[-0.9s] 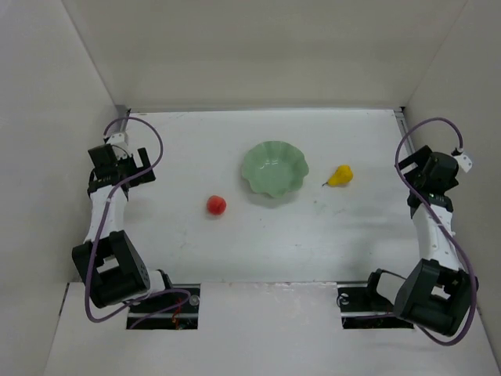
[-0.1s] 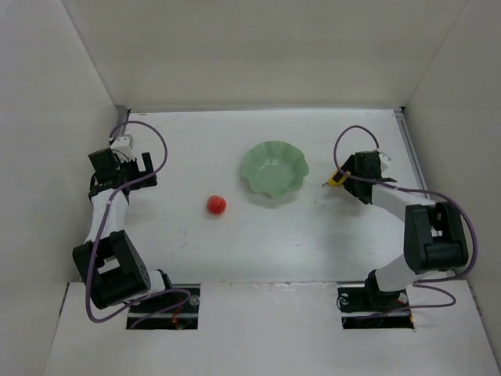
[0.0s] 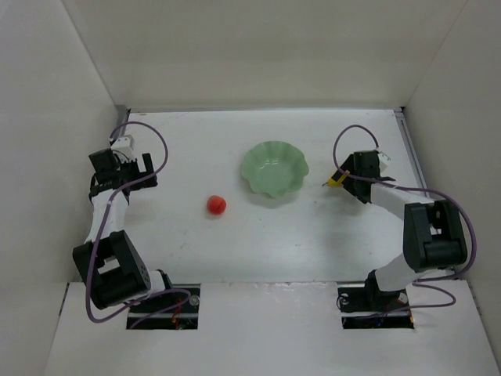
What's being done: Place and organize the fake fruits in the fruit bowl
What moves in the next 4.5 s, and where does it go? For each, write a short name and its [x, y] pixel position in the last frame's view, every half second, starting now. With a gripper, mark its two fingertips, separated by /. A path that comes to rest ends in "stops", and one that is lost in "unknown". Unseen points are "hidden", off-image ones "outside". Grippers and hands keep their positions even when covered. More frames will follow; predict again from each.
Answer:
yellow pear: [341, 175] [340, 176] [309, 154] [276, 161] [275, 170] [272, 173] [269, 172] [265, 175] stops
red peach: [216, 205] [216, 205] [216, 205] [216, 205] [216, 205] [216, 205] hidden [282, 170] stops
robot's right gripper: [337, 177]/[356, 192] [337, 170]/[348, 180] [306, 144]/[322, 149] [264, 158]/[288, 155] [203, 206]/[219, 186] [213, 211]/[221, 201] [260, 147]/[277, 145] [275, 155]/[299, 157] [366, 139]/[387, 155] [386, 165]/[404, 184]

